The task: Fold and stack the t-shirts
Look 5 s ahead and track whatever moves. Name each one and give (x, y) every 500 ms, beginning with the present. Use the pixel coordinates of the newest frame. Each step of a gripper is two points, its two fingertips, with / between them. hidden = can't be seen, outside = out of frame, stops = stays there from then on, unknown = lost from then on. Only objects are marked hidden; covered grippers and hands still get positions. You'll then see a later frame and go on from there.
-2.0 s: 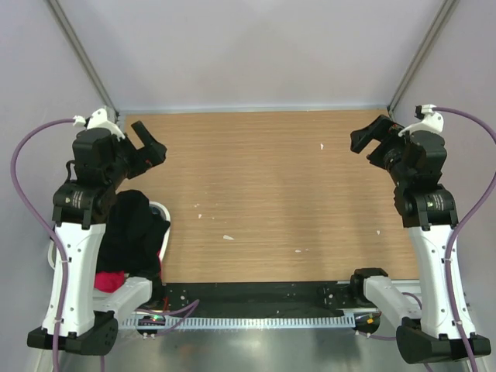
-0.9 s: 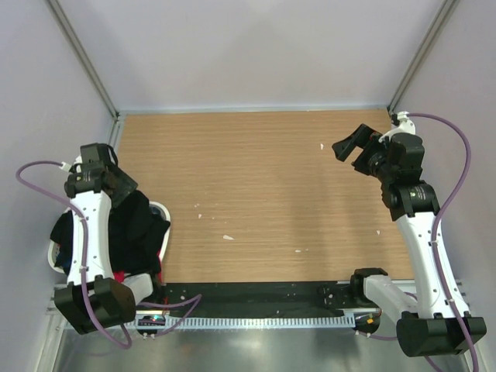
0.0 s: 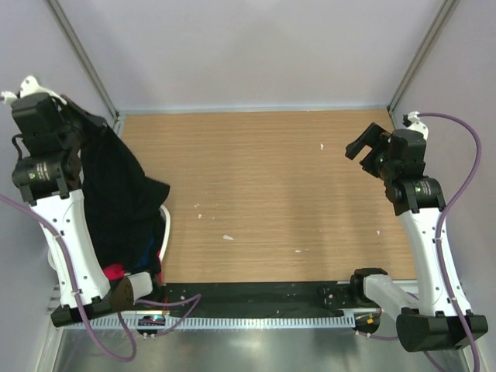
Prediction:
black t-shirt with blue star: (115, 194) (231, 144) (285, 200) (275, 208) (275, 208) (275, 208) (275, 208) (274, 208) (265, 208) (246, 216) (242, 218)
robot's left gripper: (103, 118)/(103, 118) (223, 56)/(223, 56) (226, 200)/(229, 200) (196, 212)/(222, 201) (216, 173)/(240, 166) (233, 179)/(256, 174) (265, 175)/(288, 176) (276, 180)/(285, 183) (262, 164)/(263, 164) (193, 214)/(194, 214) (177, 222)/(205, 213)
robot's right gripper: (349, 146)/(374, 162) (362, 156)/(387, 175) (364, 173)/(390, 192) (323, 187)/(346, 199) (314, 176)/(327, 182) (323, 179)/(323, 179) (321, 150)/(321, 150) (321, 167)/(346, 176) (312, 175)/(335, 185) (296, 190)/(319, 196) (271, 175)/(291, 180)

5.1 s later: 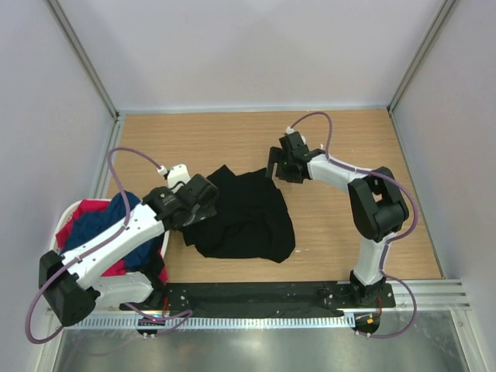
black t-shirt with blue star: (242, 218) (242, 218) (267, 205) (296, 190) (312, 182) (310, 182) (309, 183) (296, 113) (271, 150) (272, 198) (272, 198)
robot's left gripper: (178, 219)/(206, 209) (166, 211)/(196, 201) (168, 212)/(198, 206) (205, 198)/(234, 195) (242, 190)/(267, 187) (261, 186)/(280, 184) (270, 181)/(270, 181) (221, 76)/(221, 76) (197, 133)/(197, 133) (194, 222)/(222, 217) (199, 191)/(227, 183)
robot's right gripper: (267, 176)/(287, 180) (261, 177)/(270, 178) (294, 173)/(294, 173) (355, 142)/(355, 142) (365, 171)/(365, 171) (362, 189)/(362, 189) (361, 179)/(361, 179) (378, 44)/(378, 44) (376, 108)/(376, 108) (348, 195)/(377, 210) (319, 161)/(341, 172)

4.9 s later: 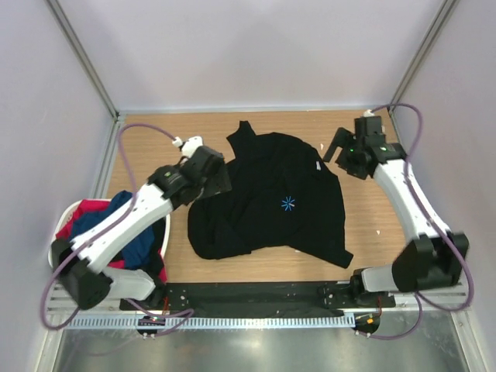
black t-shirt with blue star: (272, 198) (272, 198) (276, 201) (280, 204) (283, 207) (283, 207) (304, 206) (305, 206) (304, 207) (299, 210) (295, 212)
robot's left gripper: (196, 191)/(224, 183) (195, 198)/(220, 189) (200, 195)/(225, 187) (216, 188)/(242, 183) (208, 194)/(235, 190) (204, 200)/(231, 195) (212, 201)/(237, 199) (233, 199)/(256, 202) (237, 213)/(239, 213) (209, 248)/(211, 247) (204, 219)/(234, 217)
robot's right gripper: (324, 160)/(347, 171) (312, 187)/(327, 193) (338, 208)/(352, 219) (356, 184)/(371, 198) (295, 158)/(311, 163) (304, 163)/(318, 169) (343, 170)/(355, 179) (324, 150)/(341, 158) (302, 170)/(317, 176) (303, 173)/(318, 179) (305, 175)/(320, 182)

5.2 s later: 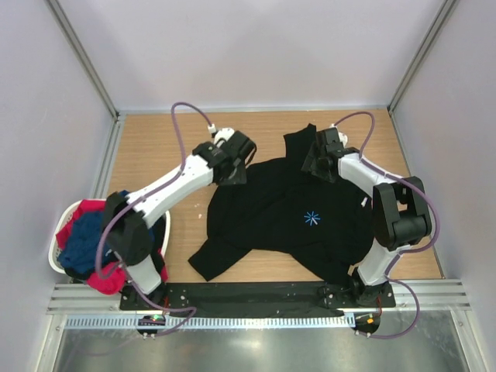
black t-shirt with blue star: (295, 212) (295, 212) (295, 212) (295, 212) (295, 212) (292, 210) (290, 205) stops
robot's left gripper: (212, 181)/(236, 180) (229, 162)/(244, 166) (229, 171)/(240, 173) (229, 180)/(234, 181) (221, 173)/(221, 173) (203, 182)/(203, 182) (186, 154)/(187, 154) (193, 156)/(194, 156) (187, 161)/(194, 159) (187, 163)/(197, 160) (194, 165)/(205, 163)
robot's right gripper: (305, 171)/(321, 178) (304, 176)/(320, 183) (304, 179)/(319, 186) (304, 182)/(319, 189) (304, 185)/(320, 191) (305, 183)/(321, 189) (309, 180)/(324, 187) (314, 175)/(331, 183) (321, 110)/(342, 119) (308, 123)/(326, 129) (298, 133)/(308, 135)

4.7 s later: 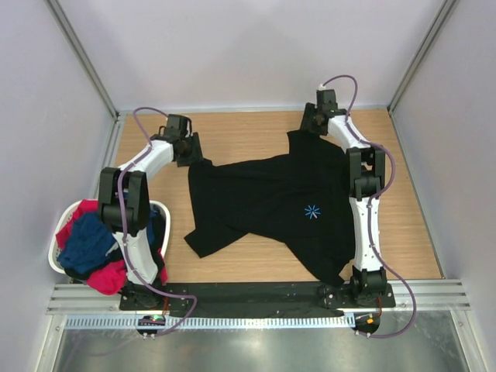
robot's left gripper: (192, 164)/(203, 161) (195, 167)/(206, 165) (196, 171)/(207, 170) (194, 173)/(205, 171) (220, 184)/(231, 184) (245, 210)/(255, 211) (245, 224)/(254, 225) (229, 217)/(243, 218) (191, 185)/(204, 180) (194, 182)/(206, 177) (187, 182)/(198, 176)
robot's right gripper: (301, 129)/(313, 132) (300, 136)/(301, 136) (274, 149)/(274, 149) (273, 149)/(277, 149) (316, 145)/(318, 146) (328, 152)/(345, 161) (335, 181)/(356, 191) (337, 203)/(356, 213) (344, 221)/(356, 229) (343, 172)/(358, 183) (327, 171)/(340, 179)

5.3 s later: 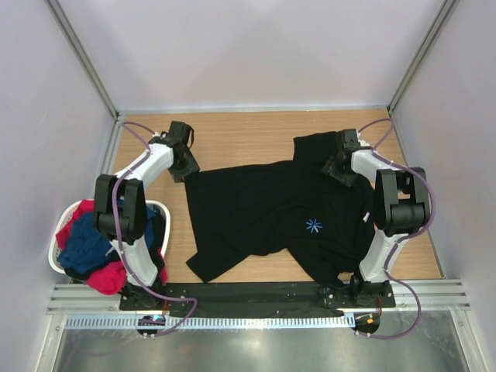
black t-shirt with blue star: (289, 211) (289, 212) (290, 213) (290, 215) (290, 215) (290, 215) (290, 215) (290, 215) (290, 214) (291, 191) (293, 167)
robot's left gripper: (184, 180)/(195, 174) (193, 175)/(202, 170) (193, 168)/(202, 163) (193, 174)/(202, 169) (196, 172)/(196, 172) (197, 171)/(197, 171) (197, 171)/(197, 171) (197, 171)/(197, 171) (198, 170)/(198, 170) (198, 143)/(198, 143) (184, 107)/(184, 107)
robot's right gripper: (328, 176)/(341, 184) (334, 190)/(351, 200) (330, 121)/(348, 131) (328, 132)/(346, 142) (337, 146)/(354, 155) (332, 134)/(349, 141) (332, 135)/(346, 141) (333, 140)/(344, 142) (335, 140)/(335, 140) (345, 111)/(345, 111) (391, 58)/(392, 58)

